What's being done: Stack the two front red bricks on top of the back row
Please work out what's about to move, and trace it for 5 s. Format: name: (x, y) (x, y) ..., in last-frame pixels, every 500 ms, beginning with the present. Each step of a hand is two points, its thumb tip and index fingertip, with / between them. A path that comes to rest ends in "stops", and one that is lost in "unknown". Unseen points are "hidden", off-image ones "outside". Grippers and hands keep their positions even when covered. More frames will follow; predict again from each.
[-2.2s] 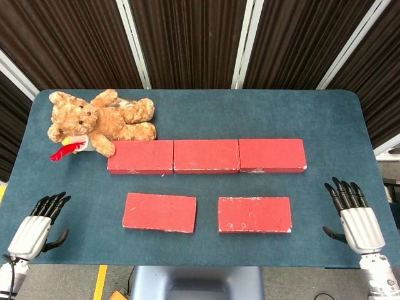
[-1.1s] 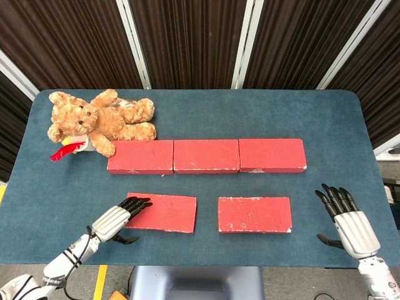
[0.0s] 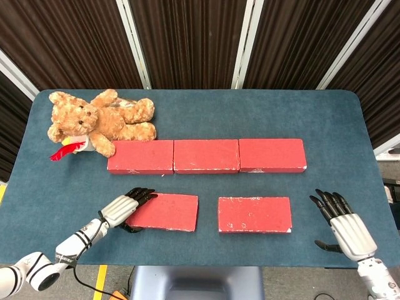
red brick: (162, 212) (163, 207) (159, 179) (159, 154) (166, 149) (169, 152) stops
left robot hand: (143, 229)/(157, 195) (143, 225)/(157, 190) (139, 198)/(152, 163) (141, 174)/(153, 139) (150, 168)/(160, 134) (152, 170)/(163, 137) (153, 171)/(163, 138) (151, 171)/(162, 139) (151, 170)/(162, 137) (145, 176)/(157, 142) (113, 199)/(120, 164)
right robot hand: (315, 241)/(310, 196) (316, 240)/(312, 195) (317, 236)/(314, 191) (317, 231)/(316, 186) (319, 229)/(319, 184) (320, 228)/(321, 183) (321, 227)/(323, 183) (322, 227)/(324, 182) (323, 227)/(325, 182) (317, 228)/(317, 184) (292, 232)/(283, 189)

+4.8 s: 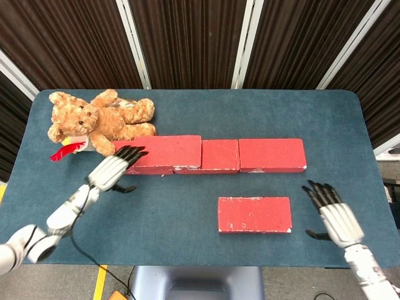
red brick with white scuffs: (254, 215) (254, 215) (251, 211) (250, 203) (248, 173) (248, 139) (244, 145) (239, 150) stops
left robot hand: (136, 187)/(148, 152) (78, 217)/(77, 182) (75, 215)/(73, 181) (74, 215)/(72, 181) (74, 216)/(72, 181) (73, 214)/(71, 180) (72, 213)/(69, 179) stops
right robot hand: (306, 231)/(302, 186) (270, 234)/(253, 194) (257, 230)/(242, 192) (252, 222)/(239, 184) (252, 194)/(237, 154) (250, 159)/(235, 120) (246, 162)/(231, 127) (242, 167)/(226, 132) (239, 167)/(223, 132) (239, 168)/(222, 133) (256, 172)/(243, 132)

